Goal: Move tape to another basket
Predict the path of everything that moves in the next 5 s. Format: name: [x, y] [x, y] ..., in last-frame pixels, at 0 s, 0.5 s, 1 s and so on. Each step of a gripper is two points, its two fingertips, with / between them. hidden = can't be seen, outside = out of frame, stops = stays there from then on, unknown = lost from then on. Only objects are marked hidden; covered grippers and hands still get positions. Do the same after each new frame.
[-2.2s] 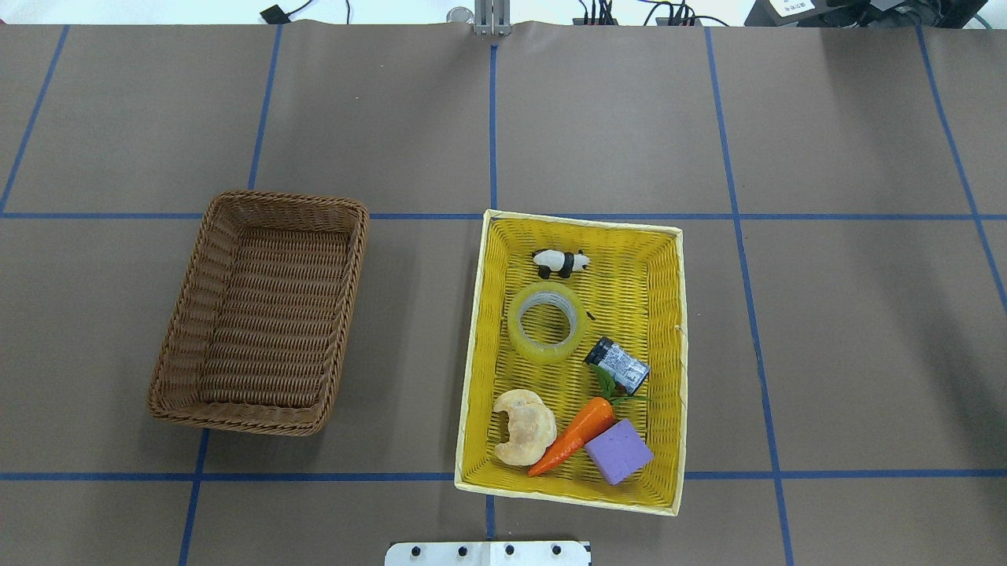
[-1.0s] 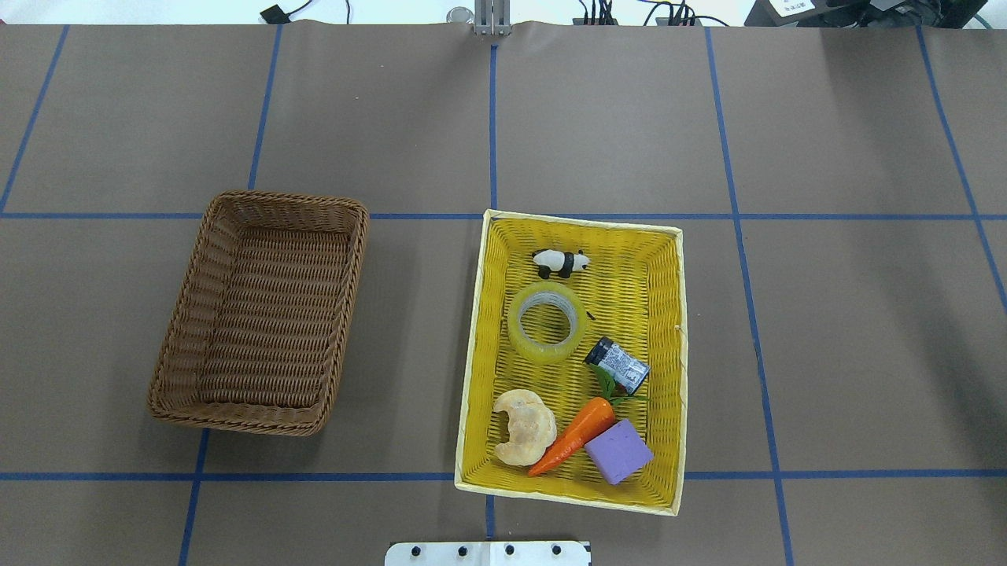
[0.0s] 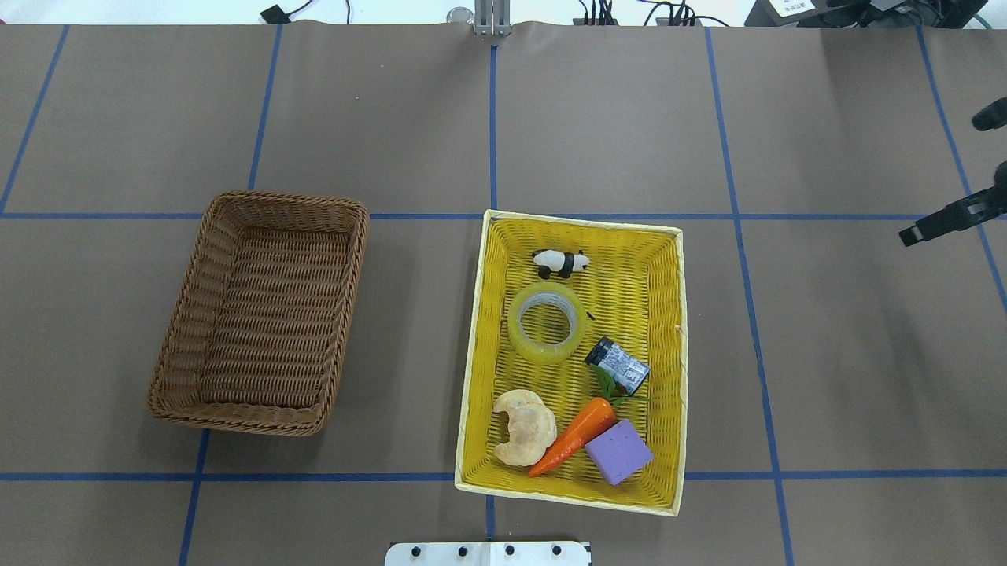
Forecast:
yellow tape roll: [546, 322] [546, 322] [546, 322] [546, 322] [546, 322] [543, 306] [538, 278] [507, 252] [475, 246] [452, 244] [453, 234]
robot's left gripper: outside outside outside outside outside outside outside [22, 220]/[67, 214] [182, 200]/[223, 183] [283, 209]/[316, 174] [365, 226]/[365, 153]
robot's right gripper: [900, 239]/[945, 221] [696, 250]/[747, 247] [561, 284]/[618, 276] [560, 306]/[607, 288] [562, 321]/[606, 303] [572, 319]/[588, 312] [574, 279]/[587, 277] [534, 255]/[547, 258] [497, 258]/[508, 264] [476, 259]/[485, 268] [471, 255]/[479, 265]

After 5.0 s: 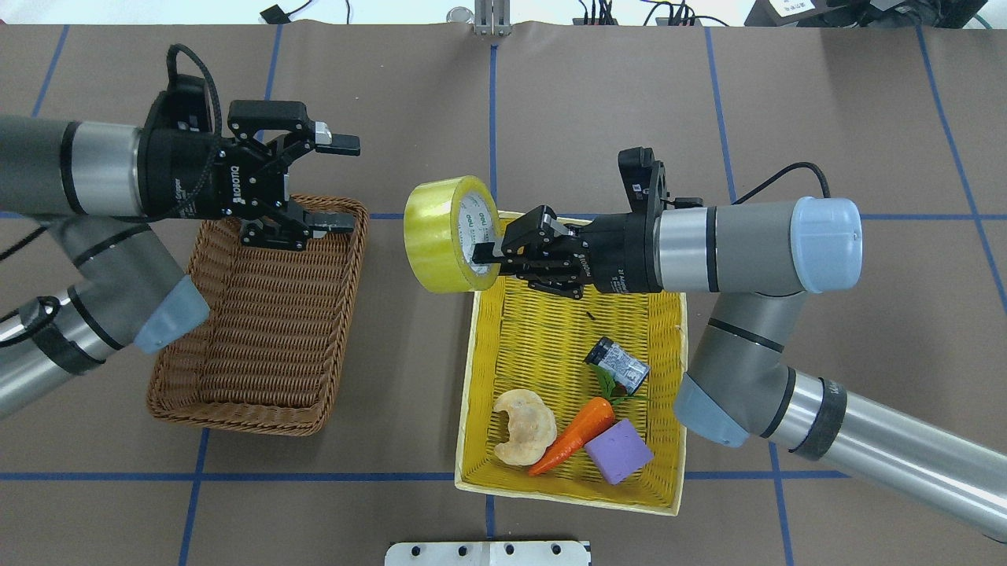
yellow tape roll: [453, 234] [448, 245] [437, 266] [423, 270] [415, 271] [409, 290] [385, 263] [320, 233] [257, 219] [218, 219] [239, 285]
robot's left gripper: [363, 225]/[365, 152] [394, 249]/[379, 169] [409, 260]/[393, 182] [414, 276]/[400, 207] [418, 274]/[407, 220] [417, 260]/[413, 240] [404, 245]/[401, 227] [326, 204]/[326, 191] [250, 211]/[255, 202] [243, 222]/[252, 215] [266, 282]/[280, 276]
robot's right gripper: [472, 255]/[479, 265] [464, 269]/[470, 280] [447, 293]/[452, 303] [436, 292]/[441, 304] [430, 292]/[435, 303] [432, 273]/[450, 317] [471, 249]/[487, 299] [613, 246]/[629, 274] [779, 239]/[801, 250] [877, 209]/[912, 211] [914, 198]/[964, 192]

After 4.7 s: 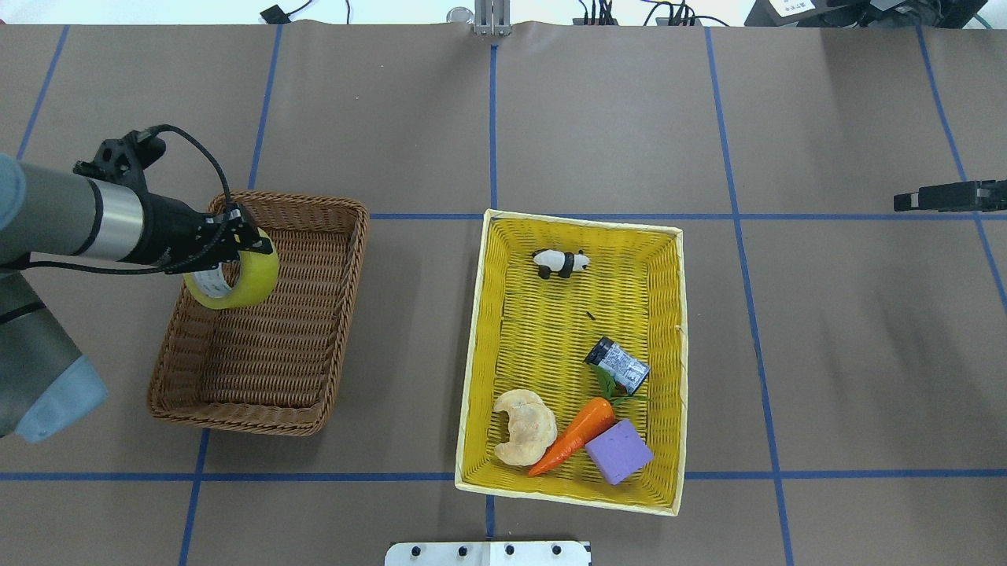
yellow tape roll: [231, 269] [247, 292] [271, 291] stops
robot's left gripper: [258, 253]/[269, 247] [285, 286]/[299, 281] [301, 288]/[315, 284] [296, 291]/[314, 287] [250, 261]/[311, 249] [73, 186]/[144, 196] outside outside outside outside outside
robot's right gripper: [895, 202]/[936, 202] [926, 207]/[979, 195] [943, 224]/[996, 208] [944, 225]/[997, 209] [944, 224]/[997, 208] [935, 214]/[990, 200] [943, 202]/[998, 192] [984, 200]/outside [998, 197]/outside [982, 185]/outside [970, 172]/outside

